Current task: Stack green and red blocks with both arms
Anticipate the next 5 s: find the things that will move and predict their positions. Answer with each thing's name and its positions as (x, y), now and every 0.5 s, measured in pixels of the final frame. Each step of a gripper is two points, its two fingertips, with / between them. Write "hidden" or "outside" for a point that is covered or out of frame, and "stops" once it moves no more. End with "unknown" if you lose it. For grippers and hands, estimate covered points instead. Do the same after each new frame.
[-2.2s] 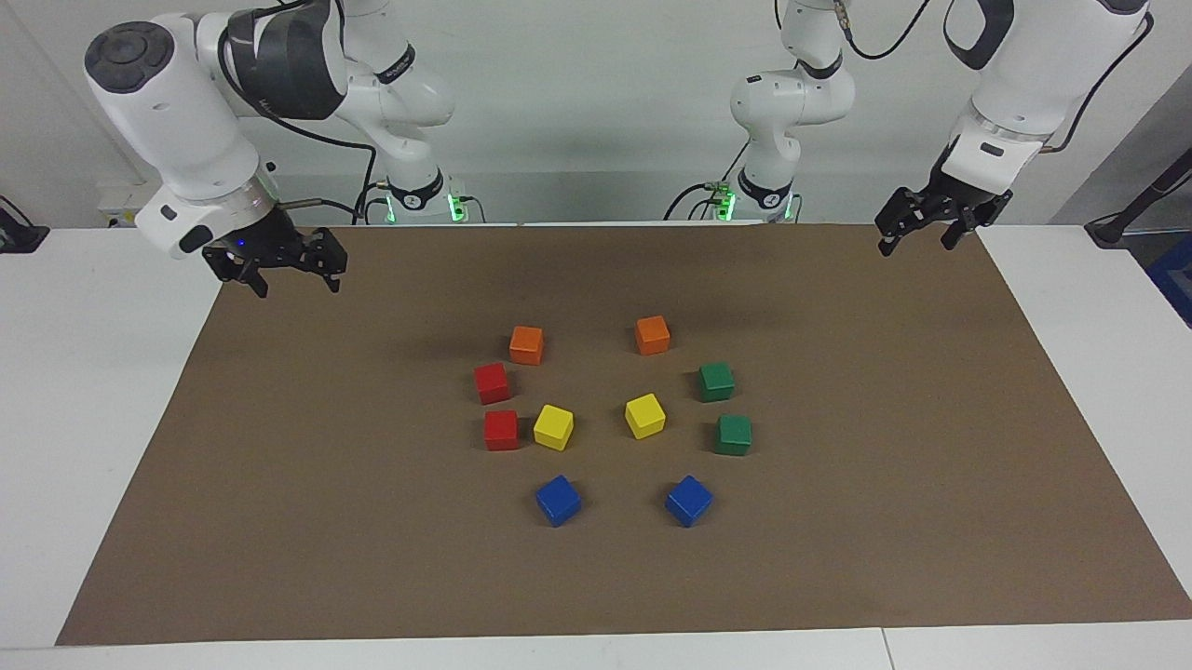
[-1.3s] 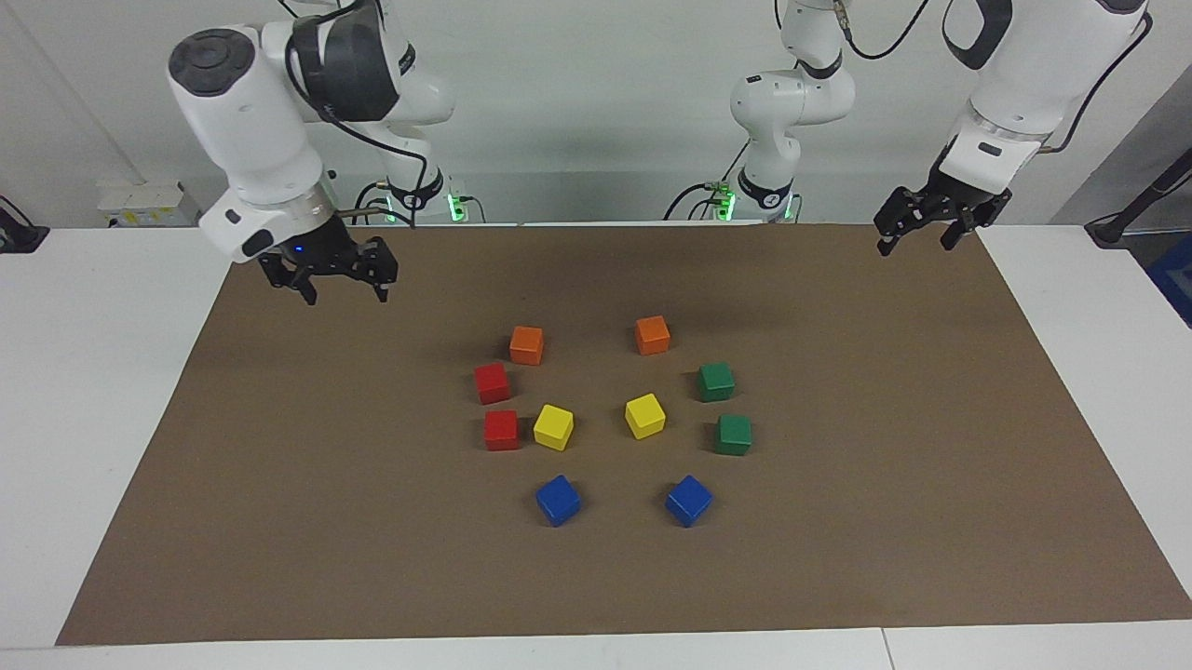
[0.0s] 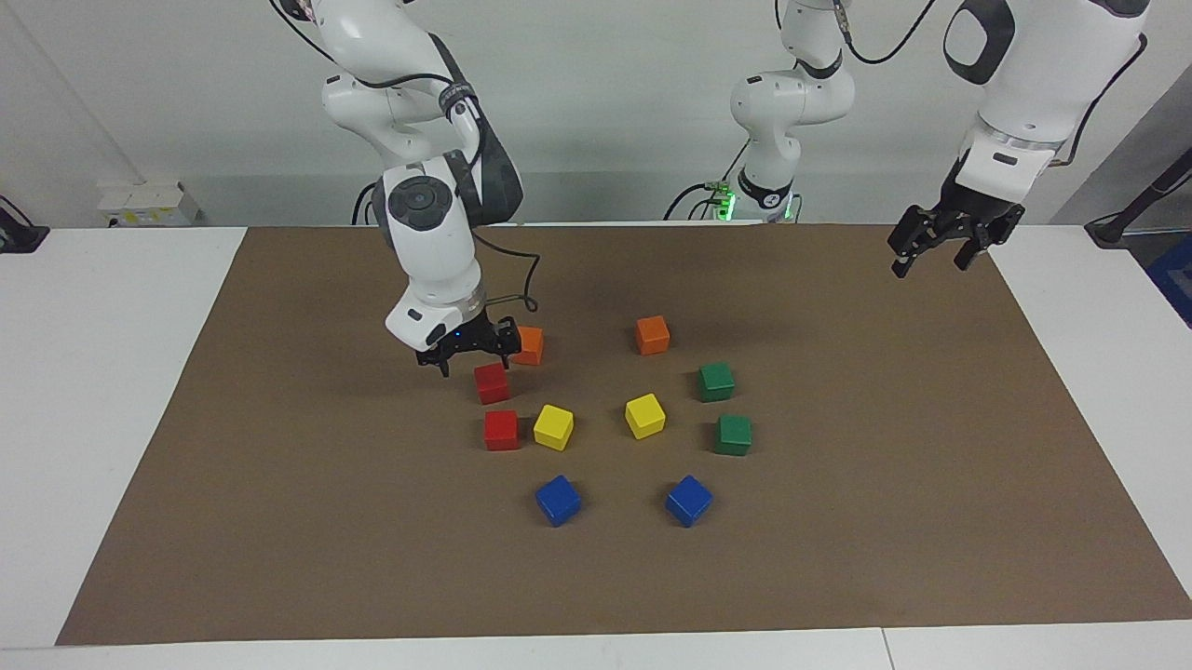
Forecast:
red block: (492, 383) (492, 383) (492, 383) (492, 383) (492, 383) (492, 383) (492, 383) (459, 390) (400, 401) (331, 409) (331, 414)
green block: (715, 381) (715, 381) (715, 381) (715, 381) (715, 381) (715, 381) (715, 381) (714, 381) (712, 381) (788, 374) (830, 366)
robot's left gripper: (903, 271)/(961, 264) (842, 290)/(899, 285) (753, 317)/(807, 312) (725, 352)/(776, 348) (709, 375)/(758, 371) (698, 383)/(746, 379) (691, 392)/(738, 387) (690, 392)/(728, 388) (694, 392)/(721, 389) (769, 384)/(797, 378) (876, 350)/(906, 348)
robot's right gripper: (449, 373)/(504, 366) (450, 377)/(504, 369) (452, 378)/(505, 371) (459, 380)/(510, 374) (466, 380)/(516, 373) (466, 381)/(516, 374) (467, 383)/(516, 376) (476, 385)/(506, 381) (390, 398)/(423, 396) (319, 404)/(352, 402) (324, 413)/(356, 409)

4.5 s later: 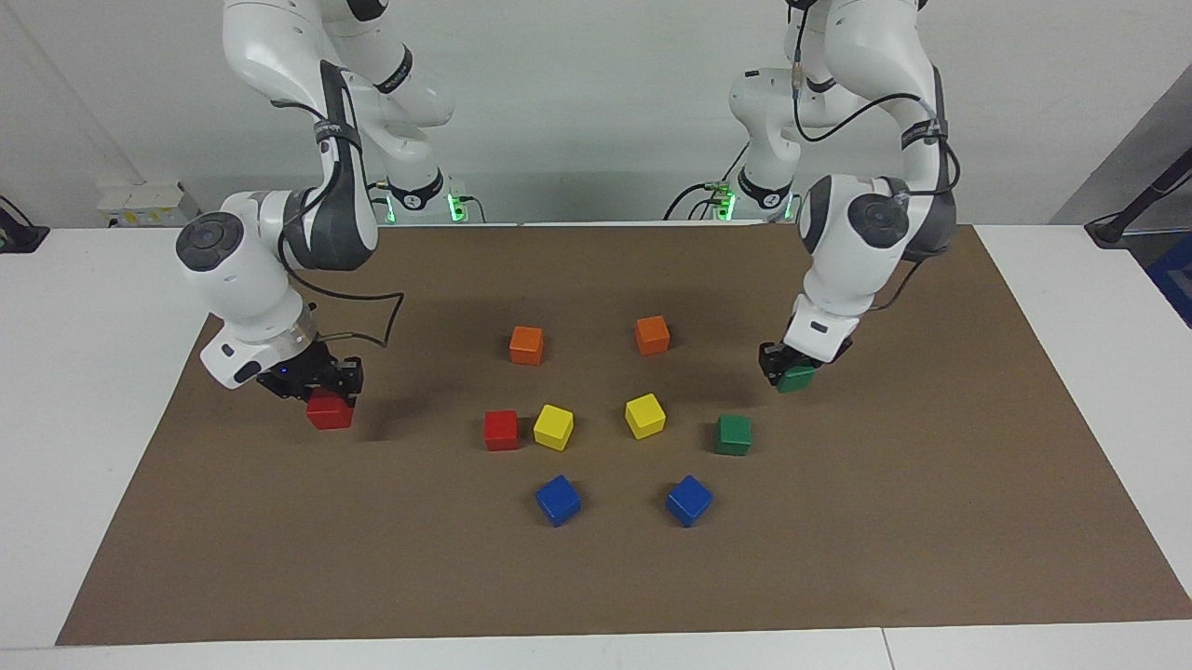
green block: (792, 374) (832, 366) (873, 358) (914, 350) stops
robot's left gripper: (775, 382)/(803, 376) (880, 350)/(909, 348) (909, 348)/(938, 347) (897, 357)/(923, 356) (891, 363)/(916, 361) (892, 363)/(916, 360) (887, 363)/(922, 359) (909, 362)/(960, 360) (813, 376)/(866, 371) (713, 410)/(766, 411) (716, 431)/(769, 433)
robot's right gripper: (318, 405)/(351, 403) (325, 414)/(357, 410) (324, 418)/(355, 414) (326, 420)/(357, 416) (328, 423)/(359, 419) (325, 424)/(362, 419) (309, 418)/(364, 410) (307, 379)/(369, 373) (403, 374)/(466, 373) (454, 397)/(515, 397) (447, 417)/(504, 419)

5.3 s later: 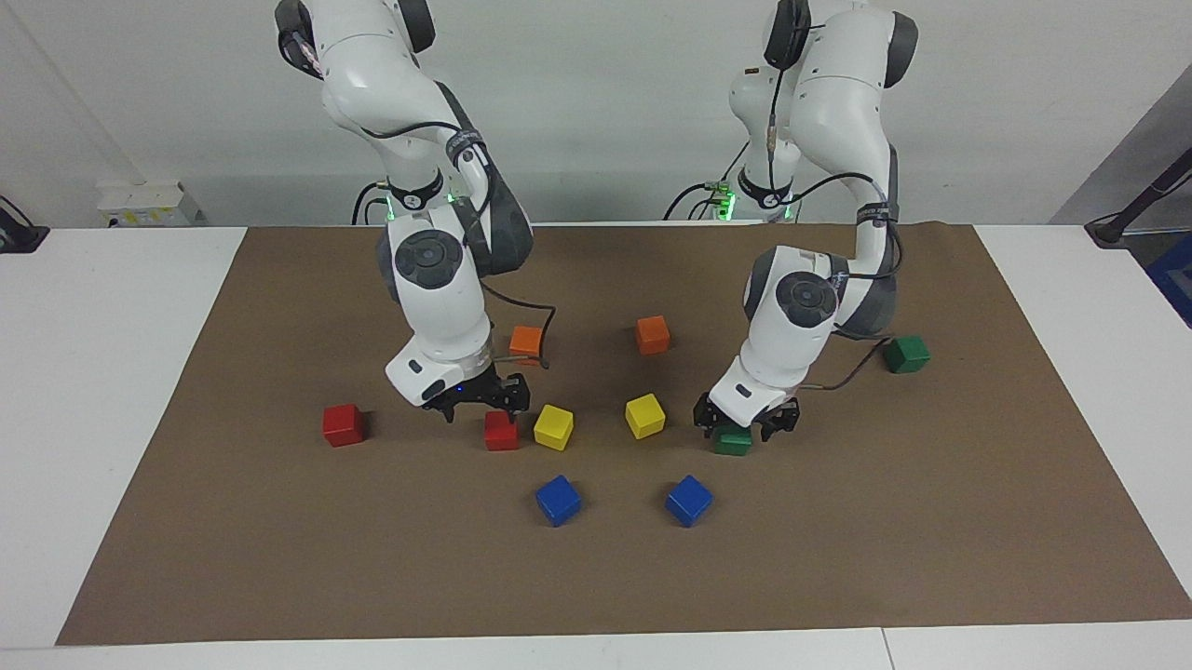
red block: (501, 430) (501, 430) (501, 430) (501, 430) (498, 430) (480, 431) (462, 431) (391, 412) (339, 397) (322, 398) (322, 403)
green block: (734, 435) (734, 435) (745, 431) (798, 407) (869, 351) (897, 345) (924, 339) (940, 337) (930, 341) stops
robot's left gripper: (710, 435)/(763, 438) (704, 438)/(754, 441) (716, 439)/(746, 441) (781, 411)/(812, 409) (853, 351)/(884, 348) (917, 334)/(947, 333) (912, 340)/(941, 338) (919, 344)/(946, 341) (910, 353)/(936, 349) stops
robot's right gripper: (453, 418)/(510, 419) (459, 424)/(513, 425) (460, 426)/(515, 427) (463, 428)/(517, 428) (468, 427)/(521, 427) (472, 429)/(519, 428) (465, 434)/(495, 434) (376, 415)/(410, 413) (313, 389)/(348, 383) (313, 399)/(347, 394) (308, 400)/(341, 396)

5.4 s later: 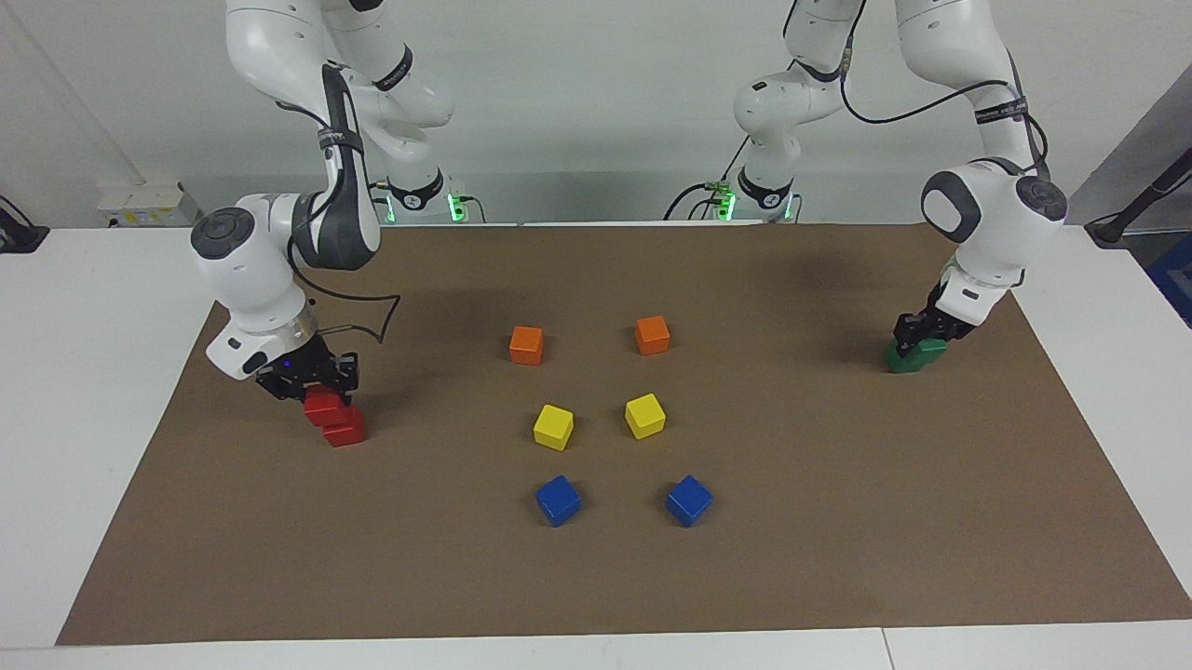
robot's left gripper: (904, 354)/(929, 351) (892, 350)/(935, 345) (901, 343)/(946, 338) (931, 322)/(981, 318) (942, 295)/(996, 292) (937, 284)/(992, 280) (923, 282)/(979, 277) (905, 278)/(962, 274) (895, 265)/(955, 263) (890, 253)/(950, 251) (897, 251)/(958, 249)
robot's right gripper: (313, 408)/(346, 403) (312, 415)/(345, 410) (314, 414)/(347, 410) (316, 414)/(349, 410) (316, 415)/(349, 410) (306, 413)/(358, 406) (309, 409)/(365, 400) (274, 372)/(337, 364) (249, 304)/(317, 296) (250, 236)/(319, 230) (251, 254)/(318, 247)

